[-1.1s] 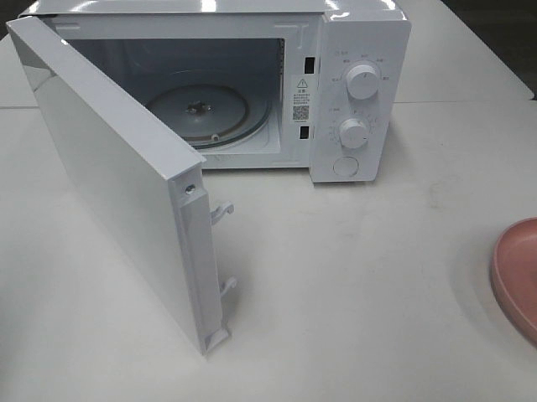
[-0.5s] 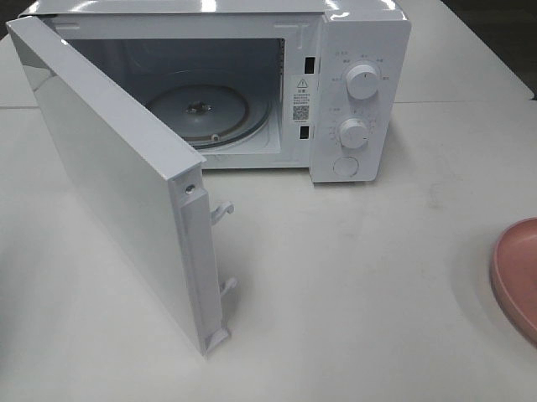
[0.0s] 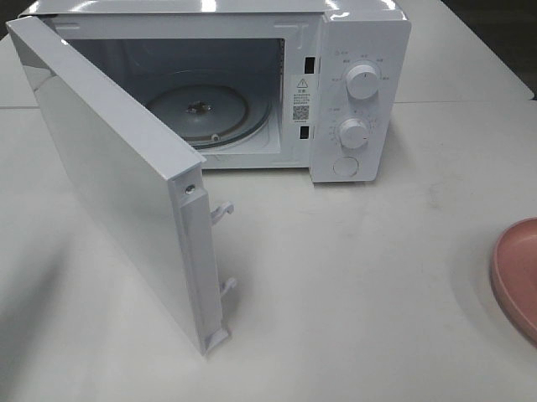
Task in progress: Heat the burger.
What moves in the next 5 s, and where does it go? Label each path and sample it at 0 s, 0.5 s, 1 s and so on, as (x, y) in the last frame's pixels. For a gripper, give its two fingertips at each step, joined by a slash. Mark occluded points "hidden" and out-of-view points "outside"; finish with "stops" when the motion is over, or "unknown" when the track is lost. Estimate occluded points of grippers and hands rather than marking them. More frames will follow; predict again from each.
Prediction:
white microwave door: (124, 176) (136, 167) (159, 146) (173, 119) (175, 104) stops
black robot gripper: outside (54, 143)/(67, 184) (143, 128)/(157, 164) (205, 108)/(228, 132) (244, 85)/(274, 101) (256, 88)/(287, 103) (256, 95)/(289, 109) (233, 126)/(279, 143) (145, 218)/(228, 239) (23, 201)/(108, 211) outside

